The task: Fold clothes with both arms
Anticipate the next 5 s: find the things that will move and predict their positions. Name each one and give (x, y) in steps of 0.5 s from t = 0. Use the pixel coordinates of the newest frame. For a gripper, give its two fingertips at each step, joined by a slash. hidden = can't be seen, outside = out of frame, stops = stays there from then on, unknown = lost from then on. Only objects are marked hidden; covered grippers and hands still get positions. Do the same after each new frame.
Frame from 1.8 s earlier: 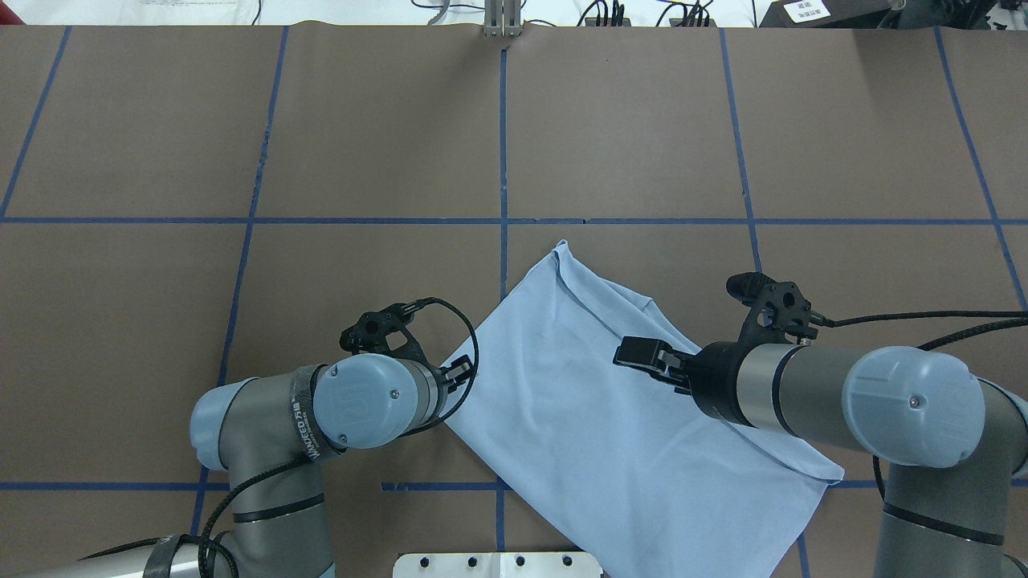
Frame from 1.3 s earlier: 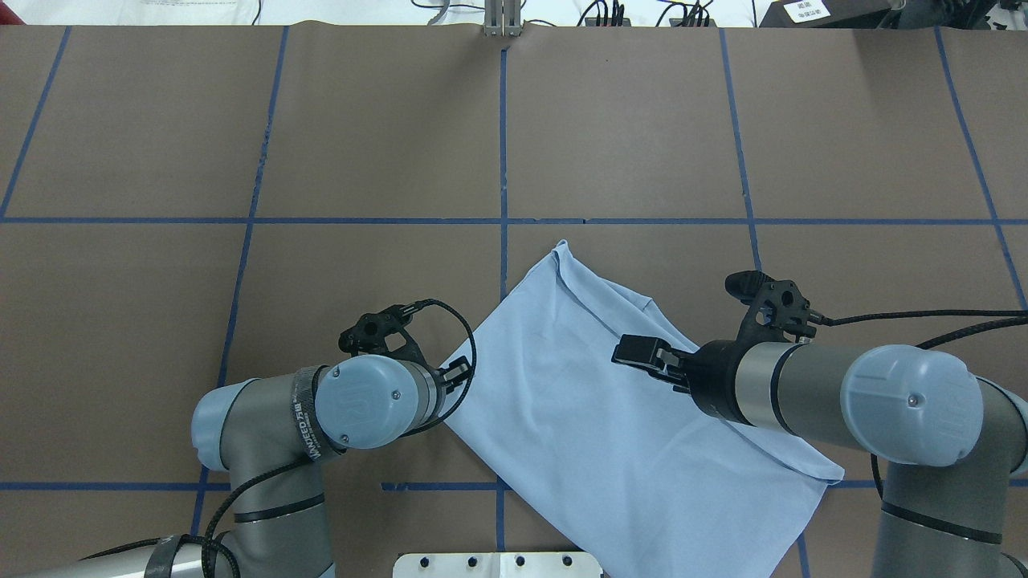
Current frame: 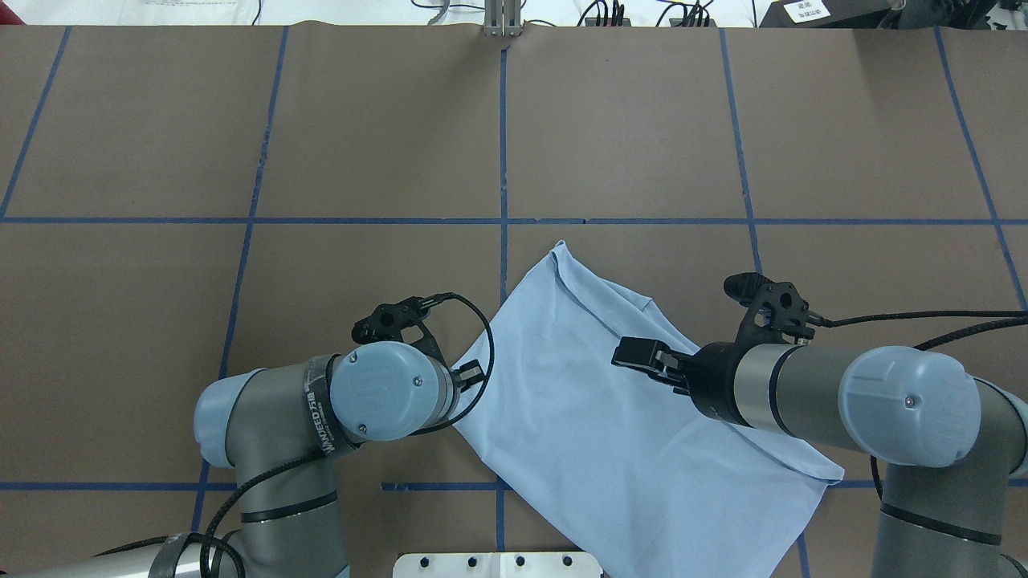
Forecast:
light blue garment: (631, 433) (585, 389) (538, 337) (511, 292) (504, 278) stops
robot's left gripper: (445, 389)/(446, 389) (416, 285)/(417, 284) (408, 191)/(409, 190) (423, 128)/(424, 128) (426, 110)/(428, 110) (378, 81)/(426, 82) (360, 99)/(414, 107) (343, 111)/(402, 126) (338, 116)/(398, 131) stops
robot's right gripper: (616, 356)/(673, 382) (616, 356)/(673, 382) (615, 352)/(672, 378) (615, 349)/(671, 375) (610, 342)/(666, 369) (585, 335)/(642, 359) (569, 333)/(630, 347) (559, 355)/(619, 356) (560, 399)/(621, 394) (575, 414)/(637, 404) (580, 405)/(641, 396)

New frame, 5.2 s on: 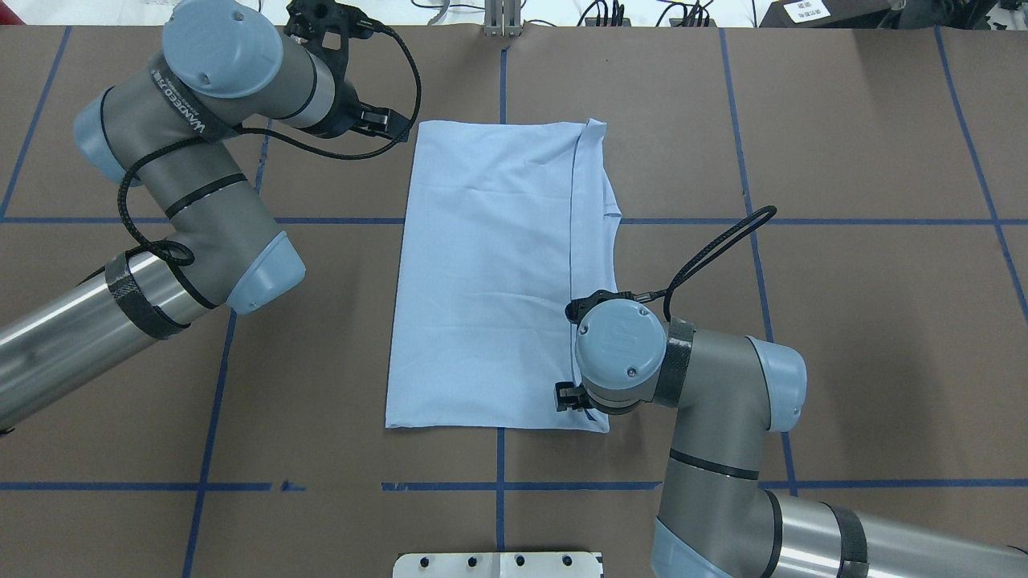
robot's right gripper: (581, 404)/(642, 396) (577, 405)/(638, 397) (593, 392)/(654, 385) (625, 370)/(686, 365) (602, 341)/(664, 338) (566, 334)/(627, 330) (571, 349)/(631, 345) (579, 353)/(638, 349) (595, 351)/(654, 348) (625, 352)/(686, 350) (630, 326)/(693, 327)

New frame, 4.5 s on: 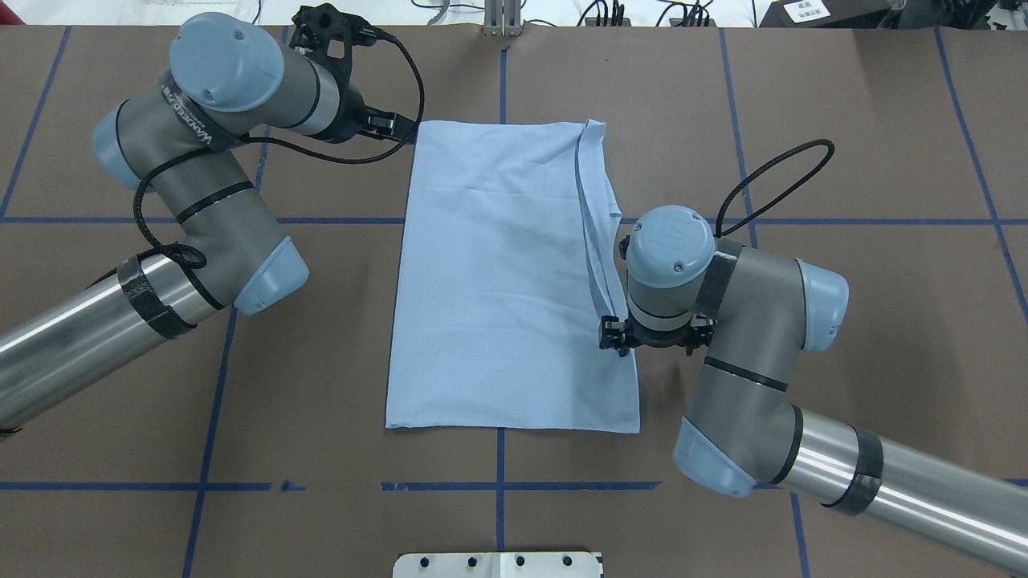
robot's right gripper: (623, 351)/(684, 349) (632, 328)/(695, 329) (601, 295)/(664, 296) (583, 264)/(641, 263) (582, 244)/(638, 243) (597, 235)/(652, 234) (596, 236)/(652, 235) (596, 239)/(651, 238) (597, 243)/(652, 241) (604, 238)/(659, 238) (615, 233)/(670, 233)

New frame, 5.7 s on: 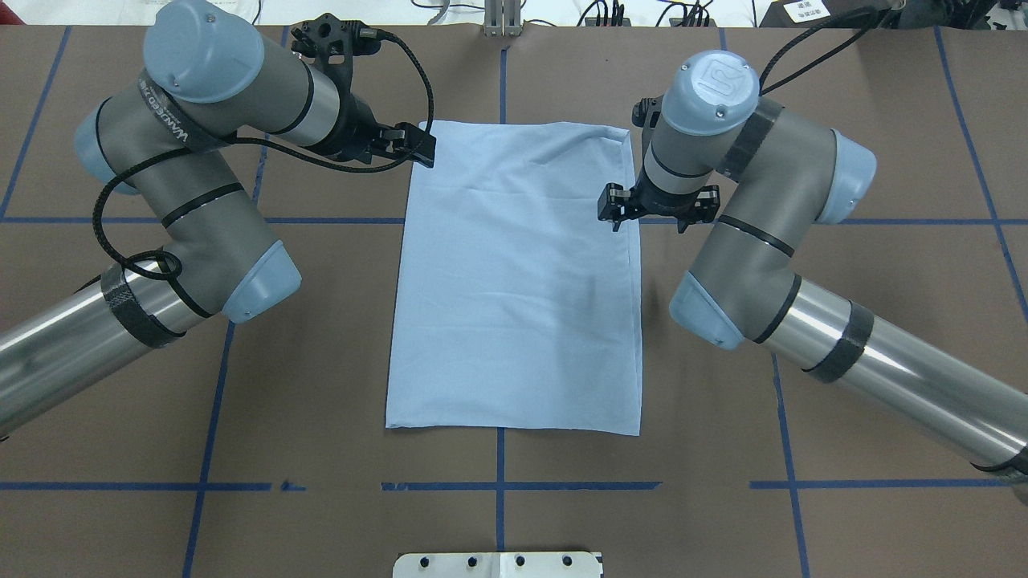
robot's left gripper: (373, 157)/(430, 161) (375, 217)/(433, 208) (398, 324)/(459, 311) (380, 370)/(441, 356) (366, 383)/(427, 371) (373, 410)/(433, 393) (375, 431)/(434, 414) (378, 433)/(435, 418) (377, 429)/(433, 414) (376, 422)/(431, 407) (376, 421)/(430, 406)
robot's right gripper: (617, 227)/(677, 229) (621, 244)/(685, 251) (639, 283)/(705, 294) (627, 308)/(693, 321) (619, 315)/(685, 327) stops

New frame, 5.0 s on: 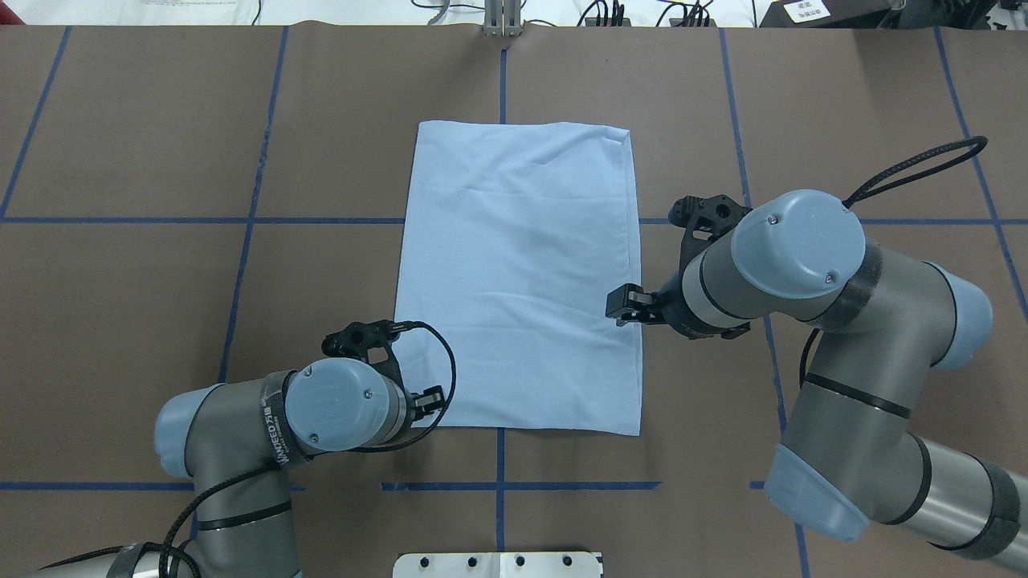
robot's left gripper: (377, 421)/(429, 406) (392, 419)/(417, 411) (400, 418)/(413, 414) (410, 415)/(413, 415) (424, 419)/(428, 418) (429, 424)/(432, 423) (430, 426)/(433, 425) (430, 428)/(434, 428) (432, 429)/(435, 428) stops
robot's right gripper: (621, 320)/(687, 331) (621, 319)/(687, 331) (622, 319)/(688, 331) (621, 320)/(687, 333) (587, 375)/(650, 397) (585, 403)/(641, 438) (582, 400)/(635, 435) (573, 399)/(625, 435) (576, 402)/(628, 438) (587, 411)/(616, 431) (596, 418)/(599, 420)

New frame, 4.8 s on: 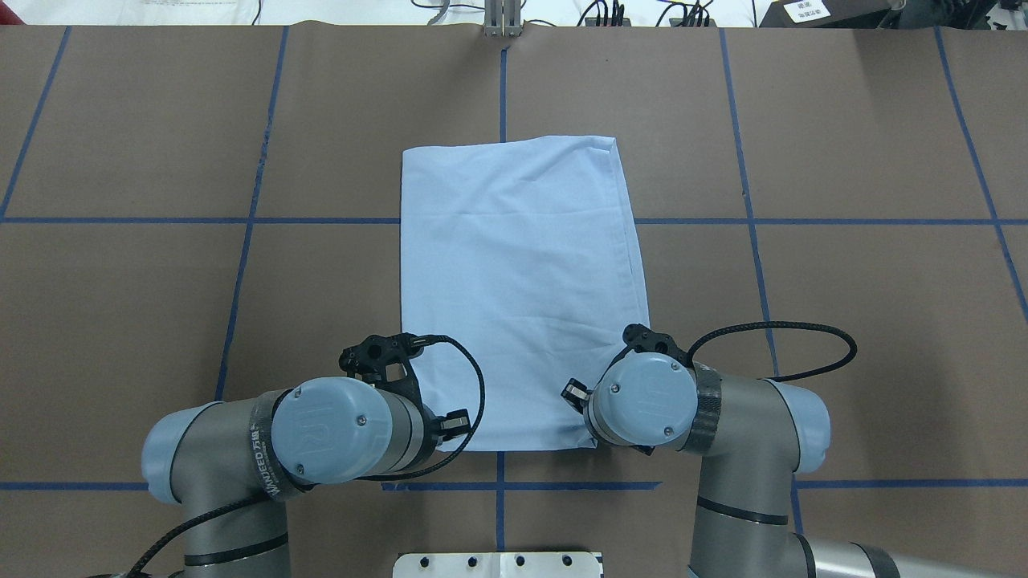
light blue garment: (522, 299) (522, 300) (517, 317) (509, 354) (505, 363) (505, 337) (506, 311) (506, 285) (505, 261) (504, 252) (504, 252)
robot's left gripper: (435, 435)/(438, 434) (439, 435)/(442, 434) (443, 451)/(446, 450) (416, 508)/(420, 507) (439, 469)/(443, 468) (437, 335)/(440, 334) (430, 270)/(433, 268) (433, 249)/(436, 247) (420, 165)/(423, 164) (369, 127)/(419, 110) (324, 116)/(378, 106)
robot's right gripper: (594, 417)/(606, 425) (594, 412)/(597, 414) (589, 418)/(592, 420) (582, 482)/(585, 483) (577, 447)/(580, 448) (566, 342)/(568, 344) (568, 277)/(570, 279) (556, 253)/(559, 255) (581, 194)/(585, 198) (590, 140)/(632, 173) (578, 171)/(628, 196)

